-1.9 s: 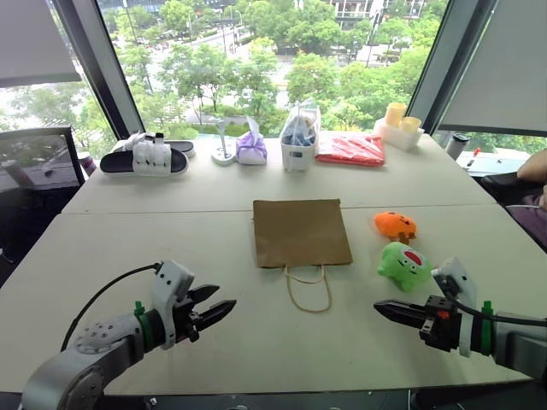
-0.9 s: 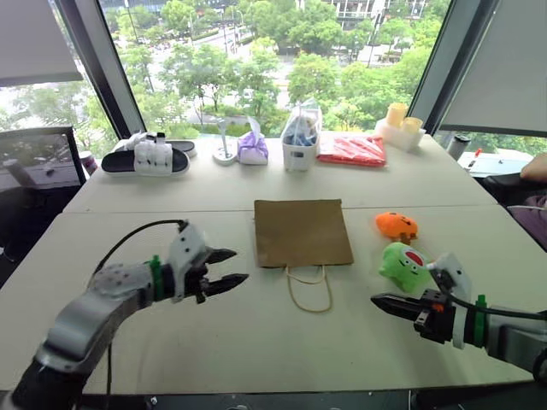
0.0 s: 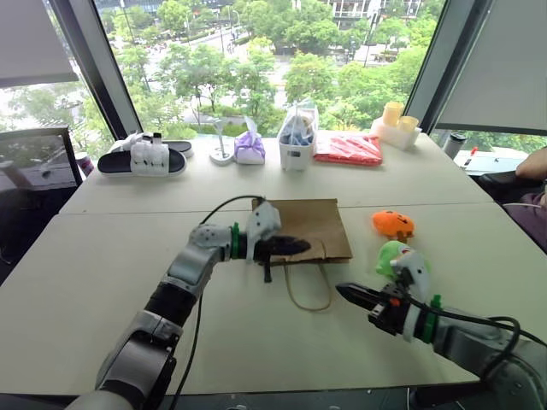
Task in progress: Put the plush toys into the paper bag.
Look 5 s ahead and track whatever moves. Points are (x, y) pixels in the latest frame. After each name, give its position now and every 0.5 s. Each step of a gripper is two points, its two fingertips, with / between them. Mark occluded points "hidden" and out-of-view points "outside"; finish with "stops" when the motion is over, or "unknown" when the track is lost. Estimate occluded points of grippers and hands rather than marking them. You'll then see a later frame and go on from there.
brown paper bag: (301, 231) (303, 239) (306, 243) (303, 239) (298, 241) stops
green plush toy: (402, 264) (396, 259) (391, 259) (389, 258) (391, 259) (390, 259) (386, 259) (377, 257) (353, 255) (339, 252) (325, 248)
orange plush toy: (393, 225) (383, 221) (380, 220) stops
left gripper: (310, 244)/(310, 247) (325, 214)/(325, 217) (329, 211)/(329, 213) (355, 202)/(355, 205) (335, 198)/(335, 201) (329, 206)/(329, 208) (325, 212)/(325, 214) (324, 205)/(324, 208) (332, 197)/(332, 200) (328, 192)/(328, 195) (324, 187)/(324, 189)
right gripper: (335, 287)/(338, 285) (311, 247)/(314, 244) (297, 259)/(300, 257) (291, 254)/(293, 251) (300, 256)/(302, 253) (354, 257)/(377, 245) (374, 259)/(402, 246) (372, 252)/(381, 246) (346, 251)/(353, 245) (359, 234)/(375, 228) (372, 216)/(398, 210)

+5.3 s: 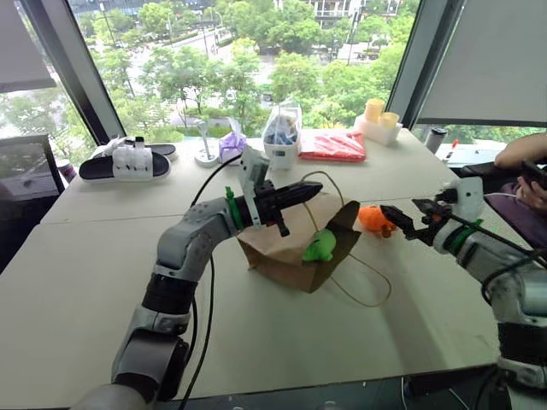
brown paper bag: (299, 241) (300, 241) (299, 237) (295, 231) (293, 226) (294, 225) (296, 226) (303, 228) (319, 229) (334, 229) (337, 229)
green plush toy: (316, 246) (317, 244) (315, 239) (311, 231) (306, 225) (304, 222) hidden hidden hidden hidden hidden
orange plush toy: (378, 220) (380, 220) (378, 226) (353, 229) (318, 218) (312, 221) (313, 224) (318, 226) (325, 227) (332, 227) (333, 228)
left gripper: (322, 184)/(322, 186) (322, 182)/(322, 185) (317, 173)/(317, 176) (313, 157)/(313, 160) (303, 149)/(304, 151) (295, 144)/(296, 146) (298, 148)/(299, 151) (300, 152)/(303, 155) (298, 152)/(305, 155) (295, 151)/(307, 154) (263, 170)/(280, 175)
right gripper: (379, 206)/(411, 200) (365, 216)/(381, 207) (369, 224)/(375, 217) (345, 225)/(351, 221) (309, 218)/(320, 209) (332, 222)/(355, 209) (376, 234)/(394, 231) (368, 250)/(371, 249) (366, 218)/(369, 217) (364, 187)/(368, 185) (385, 205)/(387, 204)

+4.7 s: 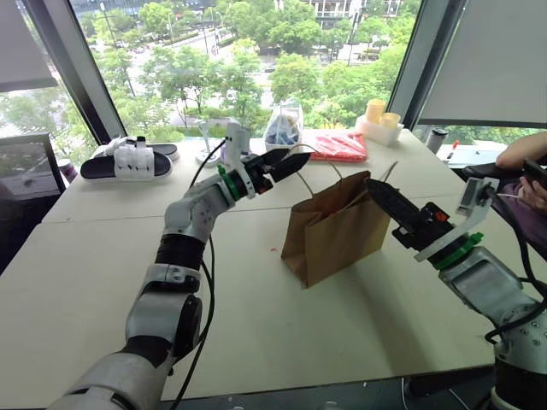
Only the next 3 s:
brown paper bag: (337, 229) (338, 229) (338, 229) (336, 229) (349, 223) (361, 246) (356, 248)
left gripper: (290, 149)/(311, 154) (260, 182)/(276, 189) (289, 207)/(303, 227) (305, 213)/(322, 229) (318, 209)/(324, 214) (325, 213)/(329, 222) (320, 207)/(327, 237)
right gripper: (364, 180)/(368, 179) (381, 217)/(384, 215) (331, 235)/(334, 233) (317, 243)/(319, 241) (317, 270)/(319, 268) (314, 309)/(317, 306) (319, 310)/(321, 307)

